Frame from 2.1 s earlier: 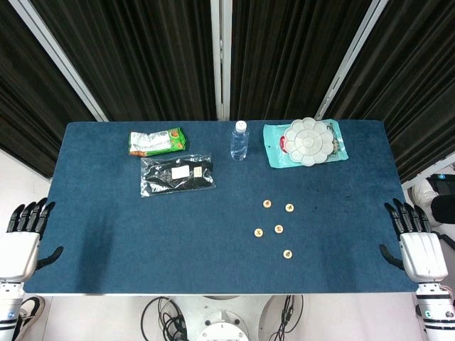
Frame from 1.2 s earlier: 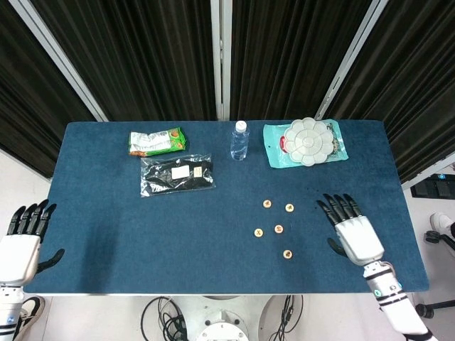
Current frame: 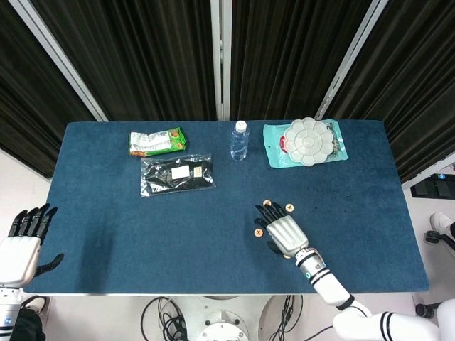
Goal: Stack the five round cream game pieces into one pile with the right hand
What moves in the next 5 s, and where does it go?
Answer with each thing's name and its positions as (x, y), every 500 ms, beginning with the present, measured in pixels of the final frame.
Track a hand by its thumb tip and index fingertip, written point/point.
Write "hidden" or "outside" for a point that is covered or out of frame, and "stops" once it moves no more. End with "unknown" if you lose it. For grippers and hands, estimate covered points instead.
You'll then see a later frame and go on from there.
round cream game piece: (259, 232) (259, 232) (259, 232) (259, 232) (274, 224) (282, 229) stops
right robot hand: (269, 242)/(255, 221) (264, 239)/(255, 225) (262, 237)/(257, 227) (262, 237)/(257, 227) (277, 229)/(272, 219) (285, 233)/(279, 223) (283, 233)/(277, 223) (282, 233)/(277, 224) (285, 236)/(276, 221) (290, 244)/(275, 224) (294, 260)/(280, 244)

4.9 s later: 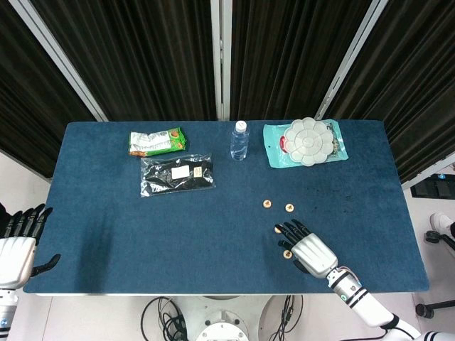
round cream game piece: (287, 254) (287, 254) (288, 255) (288, 250) (287, 235) (285, 227) (282, 228) stops
right robot hand: (294, 261)/(279, 244) (293, 259)/(283, 246) (292, 260)/(284, 249) (291, 254)/(285, 244) (290, 240)/(284, 230) (288, 232)/(282, 222) (286, 233)/(279, 223) (285, 232)/(278, 222) (284, 229)/(273, 211) (282, 210)/(272, 190) (275, 207)/(267, 191)

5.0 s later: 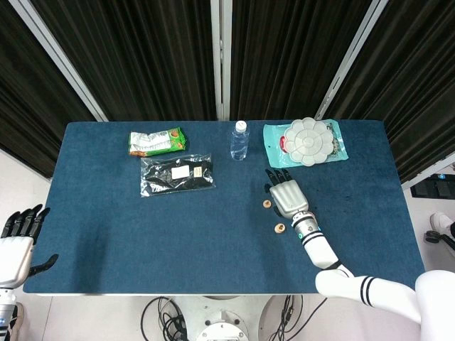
round cream game piece: (267, 204) (267, 204) (267, 204) (266, 203) (280, 208) (283, 224) (282, 226) stops
right robot hand: (275, 207)/(267, 191) (272, 207)/(266, 197) (270, 207)/(266, 199) (269, 207)/(264, 198) (283, 212)/(278, 203) (287, 228)/(281, 219) (286, 230)/(279, 221) (285, 231)/(278, 220) (289, 227)/(279, 212) (299, 218)/(288, 196) (296, 215)/(288, 197)

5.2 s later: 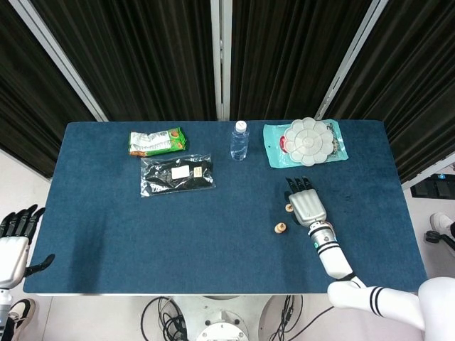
round cream game piece: (289, 207) (289, 208) (289, 208) (287, 207) (285, 222) (283, 225) stops
right robot hand: (294, 214)/(287, 200) (293, 212)/(288, 203) (293, 213)/(288, 203) (290, 212)/(286, 202) (288, 226)/(282, 217) (286, 230)/(279, 220) (286, 230)/(279, 220) (286, 231)/(278, 218) (291, 227)/(279, 214) (297, 223)/(286, 215) (297, 226)/(288, 221)

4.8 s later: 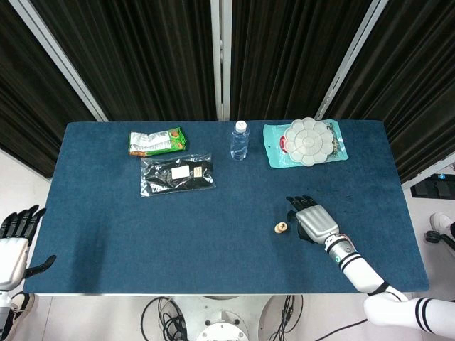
right robot hand: (298, 225)/(289, 220) (295, 228)/(287, 223) (292, 228)/(284, 223) (291, 228)/(283, 222) (291, 228)/(283, 222) (291, 226)/(282, 220) (279, 235)/(267, 229) (282, 244)/(277, 239) stops

